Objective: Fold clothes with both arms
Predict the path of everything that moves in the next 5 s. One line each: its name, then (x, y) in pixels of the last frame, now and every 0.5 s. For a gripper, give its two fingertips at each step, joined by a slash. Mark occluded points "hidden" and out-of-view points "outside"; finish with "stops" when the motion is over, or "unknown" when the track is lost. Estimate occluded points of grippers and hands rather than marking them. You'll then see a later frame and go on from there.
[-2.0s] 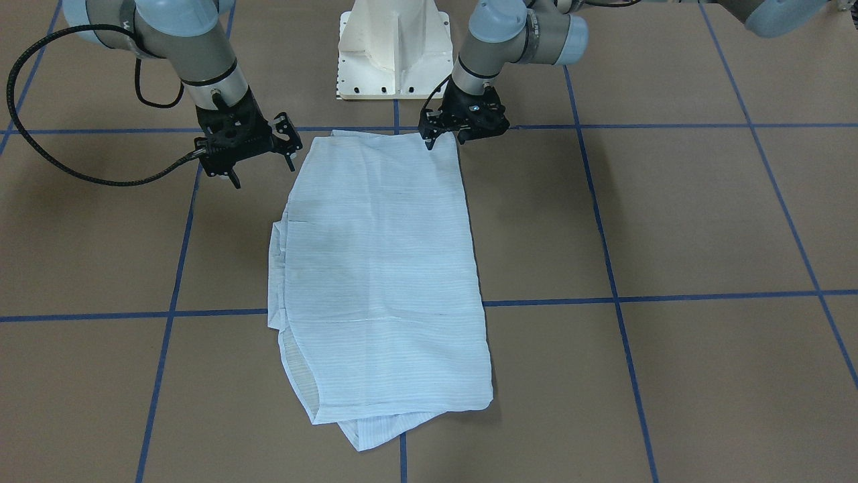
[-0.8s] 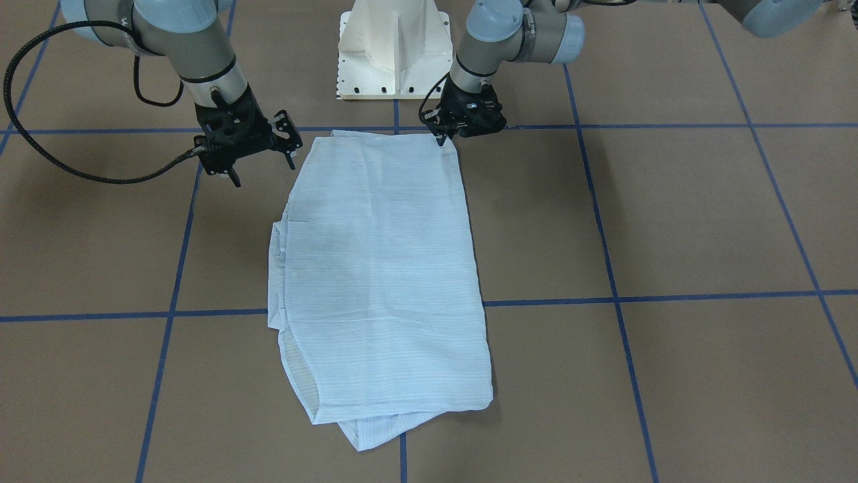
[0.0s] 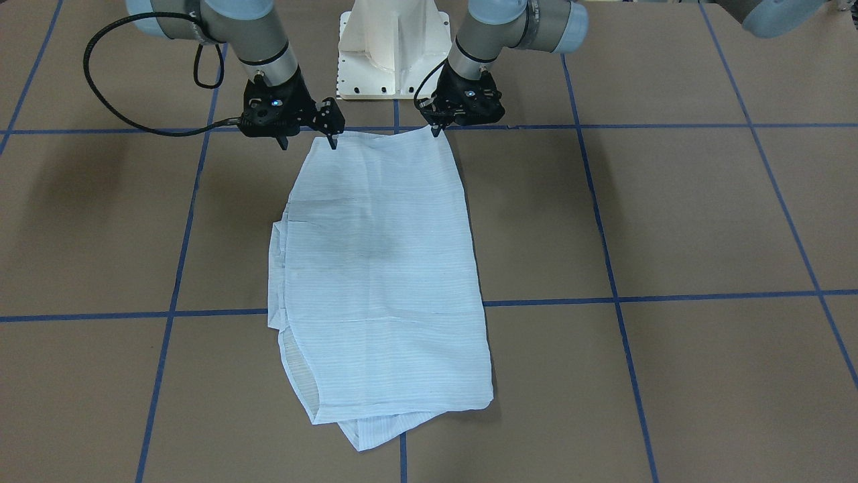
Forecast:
light blue shirt: (381, 284) (381, 284) (381, 284) (381, 284) (381, 284) (381, 284) (381, 284) (382, 265) (383, 245) (385, 225) (386, 216)
robot's left gripper: (435, 136)/(434, 136) (434, 136)/(434, 136) (434, 136)/(434, 136) (434, 136)/(433, 136) (434, 136)/(433, 136) (434, 136)/(433, 136) (434, 137)/(434, 137) (433, 136)/(432, 136) (433, 121)/(433, 121) (437, 78)/(437, 78) (442, 27)/(442, 27)
robot's right gripper: (332, 148)/(286, 149) (348, 149)/(309, 138) (355, 159)/(322, 141) (357, 151)/(324, 133) (358, 148)/(325, 130) (353, 148)/(334, 137) (348, 147)/(339, 142) (345, 144)/(345, 144) (346, 130)/(345, 129) (355, 82)/(354, 81) (354, 37)/(354, 36)

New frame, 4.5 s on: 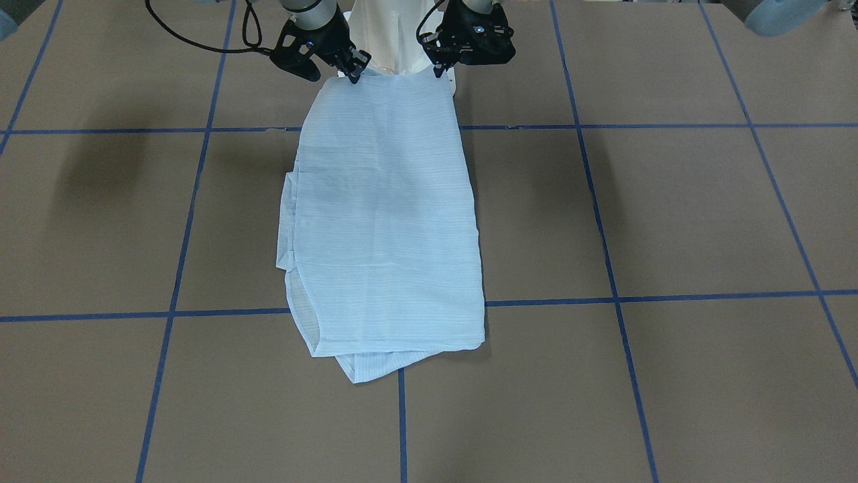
light blue shirt: (385, 225) (386, 216) (387, 206) (389, 196) (390, 210) (392, 224) stops
robot's left gripper: (437, 78)/(437, 78) (442, 28)/(442, 28) (441, 30)/(441, 30) (459, 105)/(459, 105) (466, 201)/(465, 201) (477, 234)/(476, 234) (474, 249)/(474, 249) (489, 252)/(470, 256) (550, 260)/(511, 268) (669, 269)/(625, 269) outside/(805, 260)
robot's right gripper: (355, 82)/(354, 82) (354, 37)/(354, 37) (358, 52)/(357, 52) (359, 101)/(358, 100) (369, 170)/(368, 170) (381, 233)/(380, 233) (387, 254)/(386, 254) (398, 264)/(372, 258) (393, 271)/(344, 266) (242, 308)/(184, 315) (30, 292)/outside

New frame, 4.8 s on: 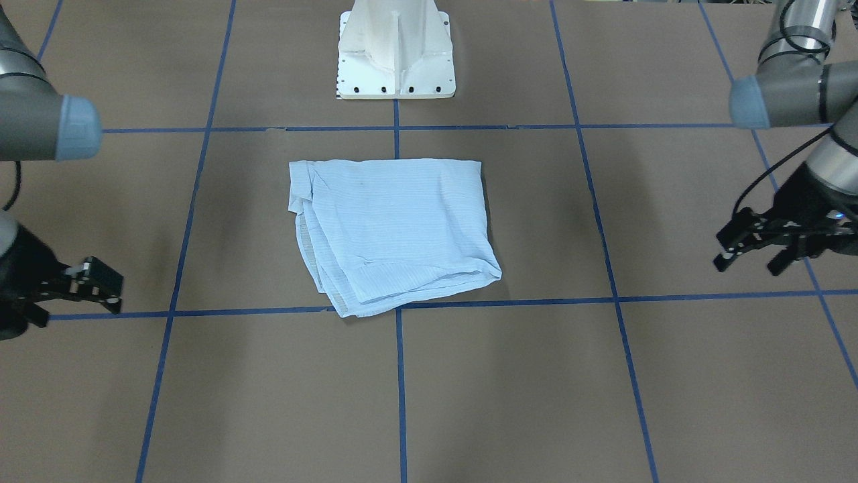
robot's left gripper: (769, 273)/(718, 269) outside outside outside outside outside stops
robot's right gripper: (122, 309)/(55, 322) outside outside outside outside outside outside outside outside outside outside

